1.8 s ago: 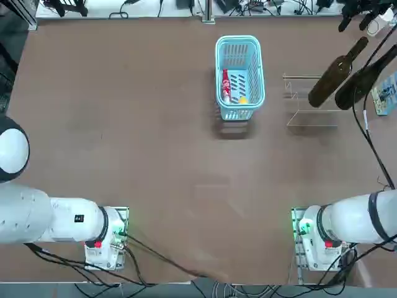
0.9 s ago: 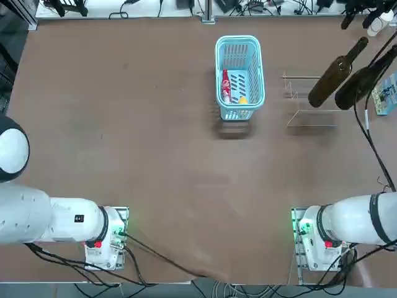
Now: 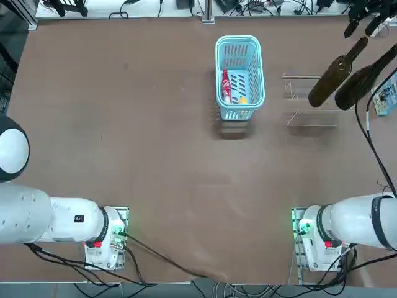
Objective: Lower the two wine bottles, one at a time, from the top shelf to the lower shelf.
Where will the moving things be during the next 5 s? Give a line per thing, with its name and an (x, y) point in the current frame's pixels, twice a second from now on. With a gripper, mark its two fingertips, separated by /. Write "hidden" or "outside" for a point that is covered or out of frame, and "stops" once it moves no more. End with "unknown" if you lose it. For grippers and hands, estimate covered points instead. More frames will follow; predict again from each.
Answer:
right gripper: (346, 37)/(367, 34) (343, 47)/(365, 43) (344, 50)/(365, 47) (346, 52)/(367, 50) (347, 53)/(367, 51) (348, 54)/(367, 52) (349, 54)/(367, 52) (349, 54)/(366, 52) (348, 54)/(366, 51) stops

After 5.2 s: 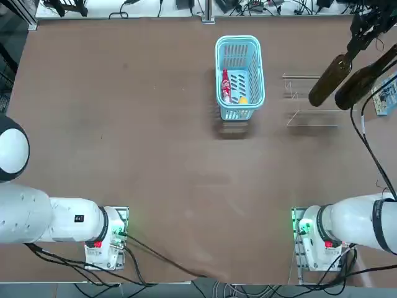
slim brown wine bottle: (335, 73) (334, 71) (334, 53) (333, 39) (327, 36) (319, 40) (313, 52) (311, 59) stops
right gripper: (349, 50)/(362, 48) (348, 47)/(362, 45) (348, 29)/(361, 27) (347, 13)/(360, 11) (339, 11)/(350, 10) (330, 16)/(341, 15) (323, 28)/(333, 26) (320, 35)/(331, 33) (320, 37)/(331, 34) (318, 33)/(336, 26) (326, 16)/(344, 9)

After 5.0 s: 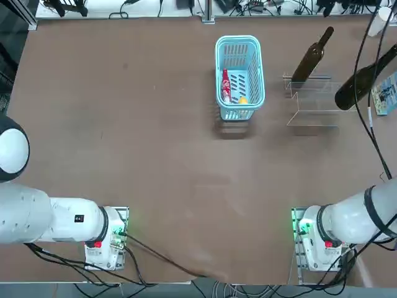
right gripper: (326, 16)/(344, 9) (339, 6)/(357, 1) (356, 9)/(377, 6) (376, 25)/(396, 22) (381, 43)/(396, 42) (380, 55)/(396, 53) (381, 58)/(396, 57) stops

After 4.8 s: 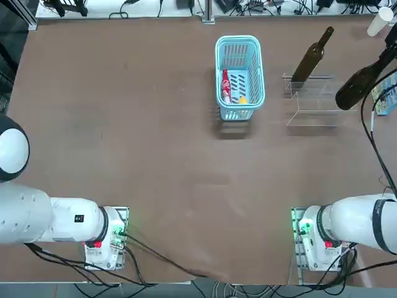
wide dark green wine bottle: (363, 81) (363, 79) (365, 66) (363, 47) (354, 41) (345, 47) (341, 53) (337, 59) (336, 62) stops
right gripper: (380, 59)/(395, 57) (380, 57)/(394, 55) (382, 43)/(395, 41) (380, 23)/(392, 21) (370, 18)/(381, 16) (360, 25)/(371, 23) (354, 31)/(364, 29) (349, 37)/(359, 35) (348, 40)/(358, 37) (349, 36)/(362, 32) (350, 32)/(365, 26)

